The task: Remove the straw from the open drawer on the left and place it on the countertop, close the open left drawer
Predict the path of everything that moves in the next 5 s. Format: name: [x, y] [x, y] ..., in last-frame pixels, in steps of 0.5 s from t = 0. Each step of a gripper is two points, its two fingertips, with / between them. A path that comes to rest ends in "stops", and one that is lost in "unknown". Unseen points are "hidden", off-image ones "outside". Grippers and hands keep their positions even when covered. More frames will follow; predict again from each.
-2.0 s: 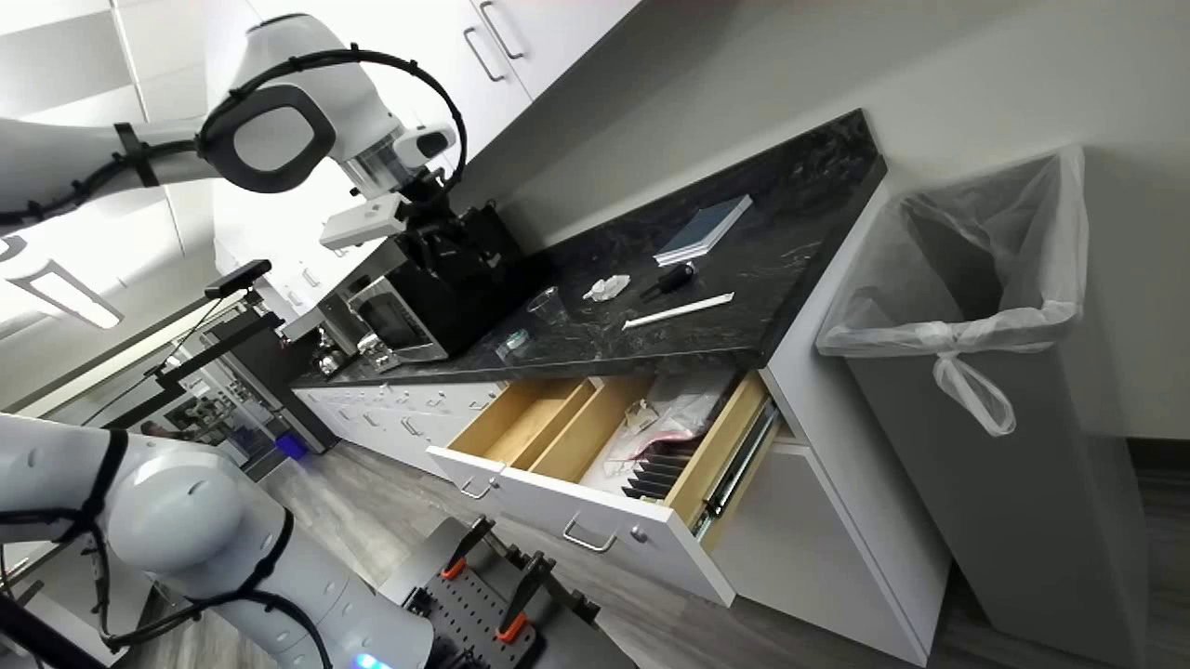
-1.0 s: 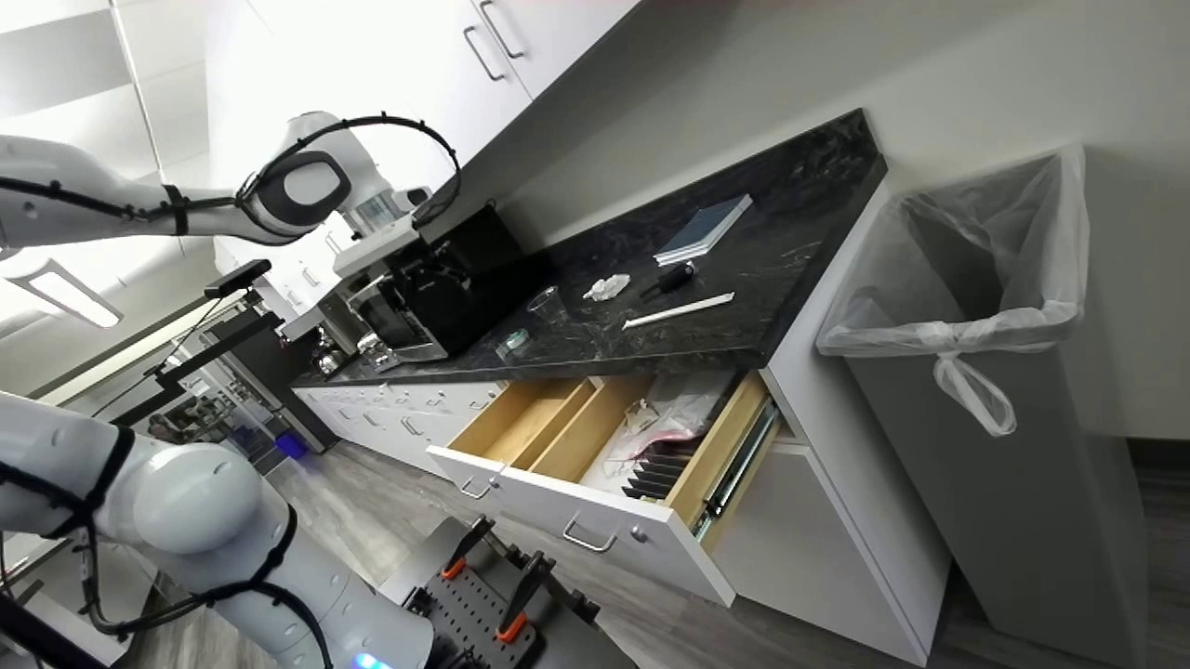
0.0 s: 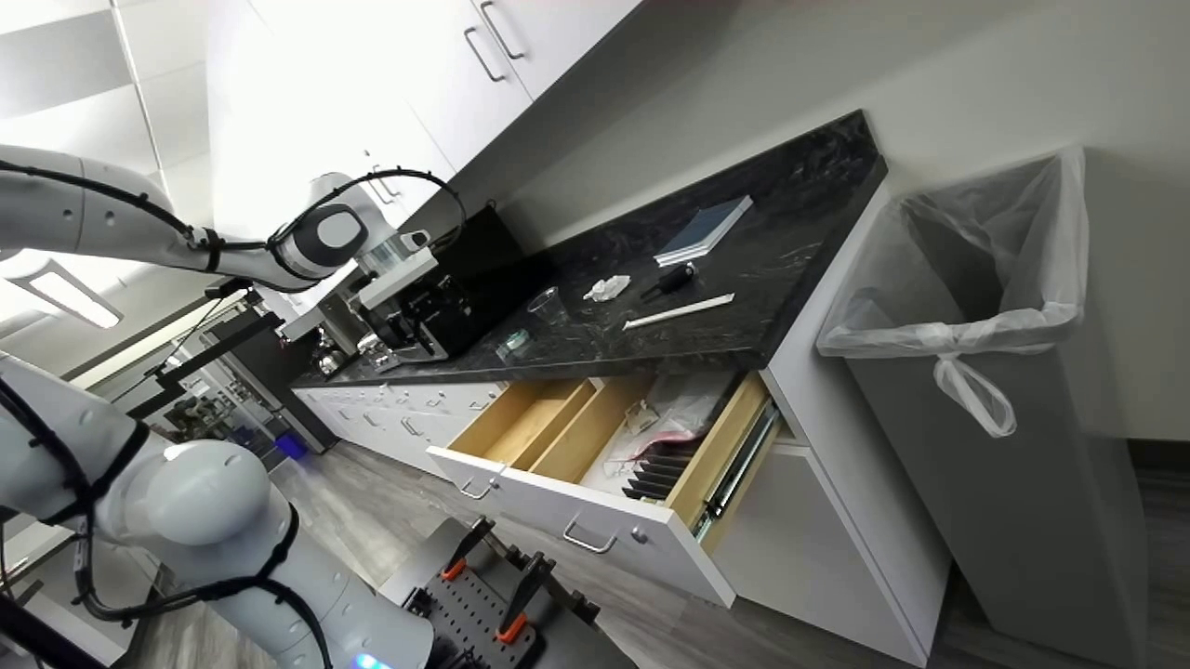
gripper: [472, 326]/[435, 352] [484, 331]/[457, 360] [487, 375]/[460, 400] [489, 377]/[462, 402] [488, 406]/[458, 430] [498, 420]/[471, 447] [514, 424]/[486, 449] [524, 425]/[499, 445] [523, 433]/[498, 451] [515, 441]/[488, 460] [507, 448]/[480, 465]

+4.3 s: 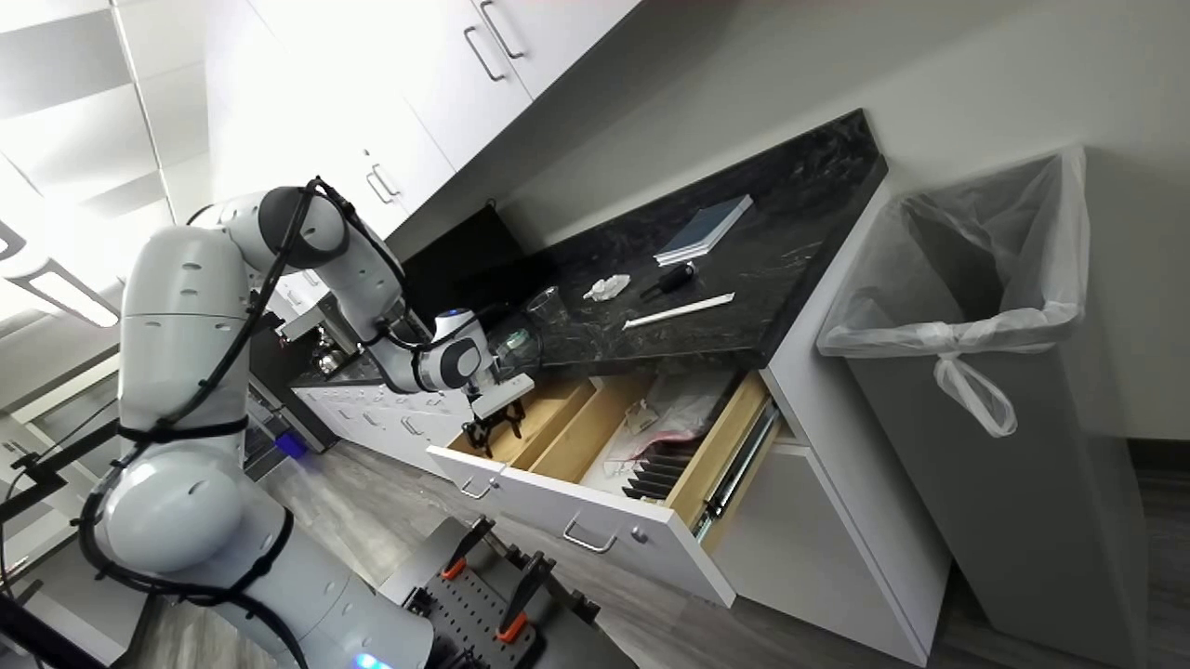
gripper: [518, 437]/[492, 455] [510, 446]/[483, 463] [507, 450]/[479, 466] [508, 451]/[481, 466] [508, 453]/[483, 466] [507, 453]/[483, 466] [507, 455]/[482, 468] [515, 459]/[492, 475] [508, 461]/[493, 473] [500, 465]/[497, 467] [497, 455]/[495, 457]

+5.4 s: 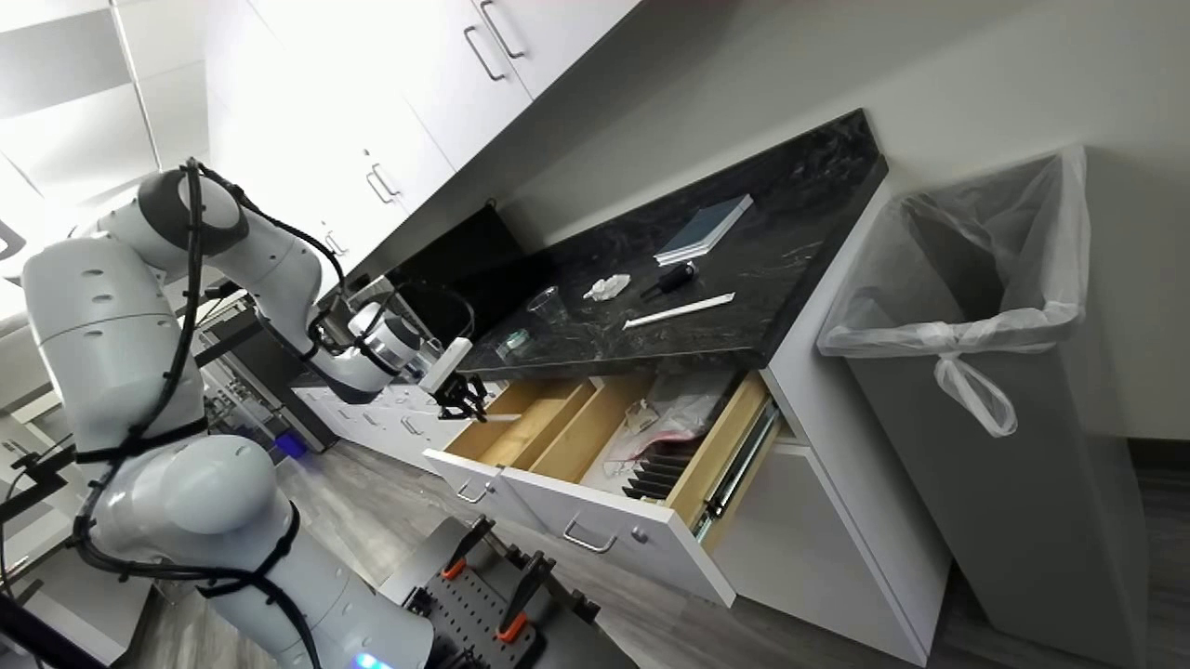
white paper-wrapped straw: [495, 418] [484, 418] [487, 366] [511, 294] [542, 281] [557, 303] [573, 306] [586, 318] [595, 327] stops
gripper: [486, 418]/[484, 420] [475, 423]/[473, 426] [481, 365]/[480, 368] [505, 283]/[505, 285] [539, 278]/[538, 281] [550, 296]/[549, 299] [561, 289]/[558, 297] [560, 278]/[549, 306] [510, 299]/[496, 335] [432, 367]/[416, 403] [426, 373]/[411, 410]

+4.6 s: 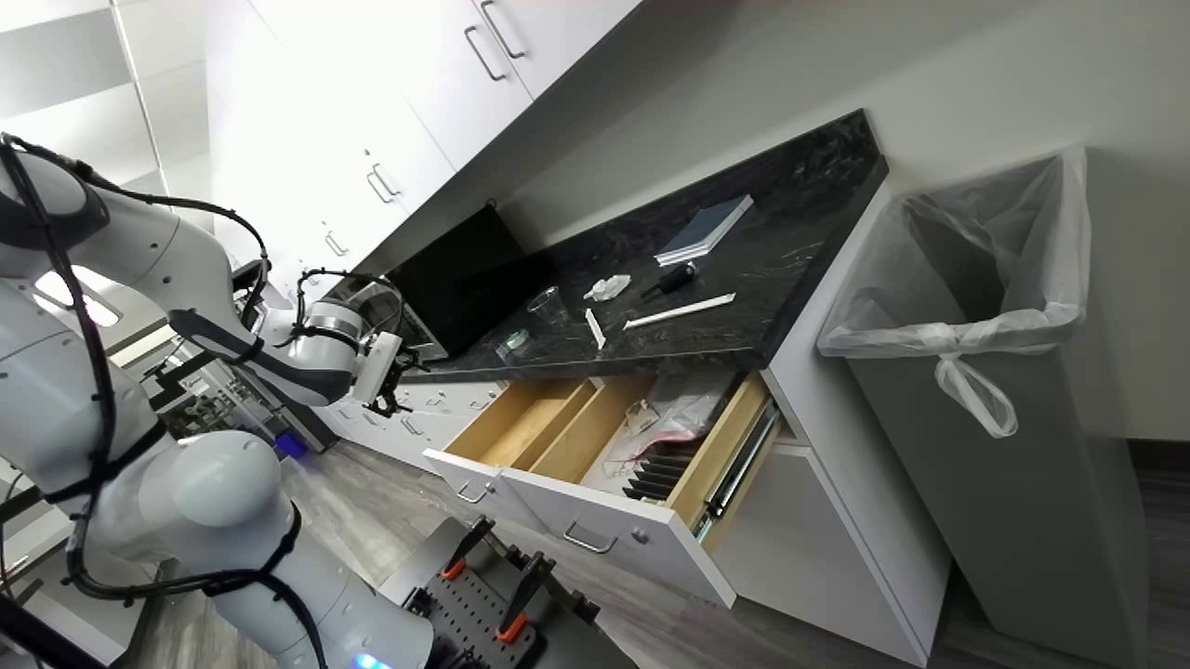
gripper: [425, 372]/[409, 409] [424, 380]/[409, 416] [381, 455]/[363, 492] [377, 471]/[369, 489] [386, 473]/[386, 473] [398, 474]/[398, 474] [419, 480]/[419, 480] [424, 472]/[424, 472] [422, 473]/[422, 473] [437, 468]/[437, 468] [452, 466]/[452, 466]

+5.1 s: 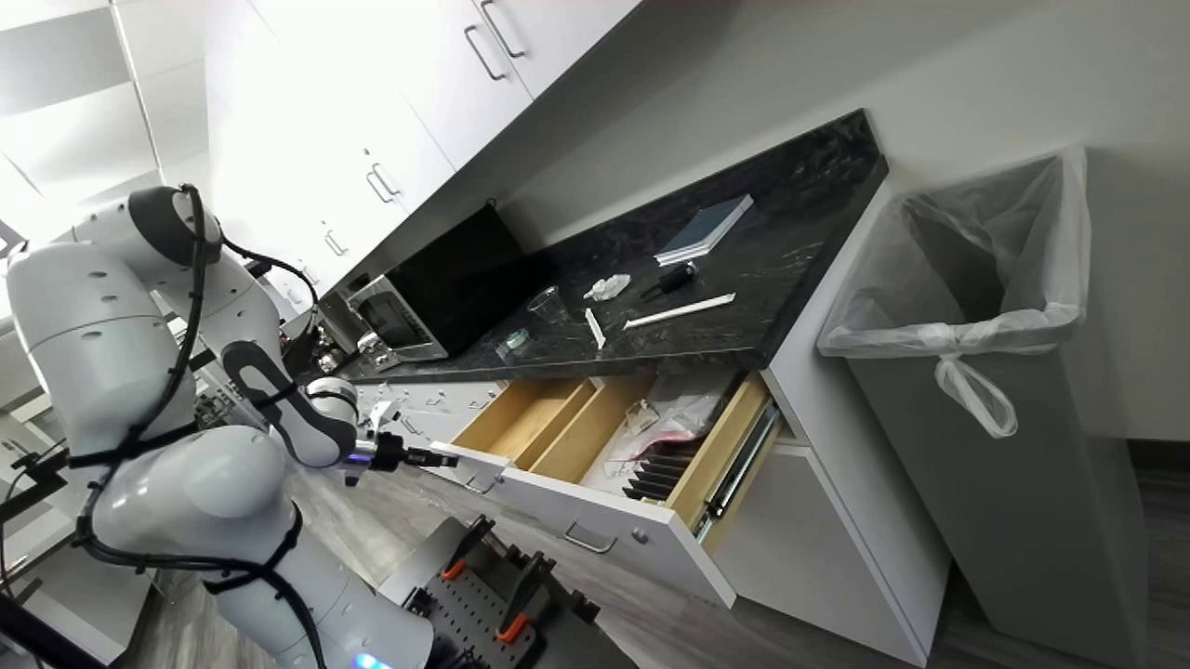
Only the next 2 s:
wooden drawer with white front: [515, 435] [528, 423] [541, 412] [549, 404] [550, 403]
gripper: [455, 463]/[455, 463] [475, 443]/[475, 443] [502, 423]/[503, 423] [516, 406]/[516, 406] [496, 392]/[496, 392]

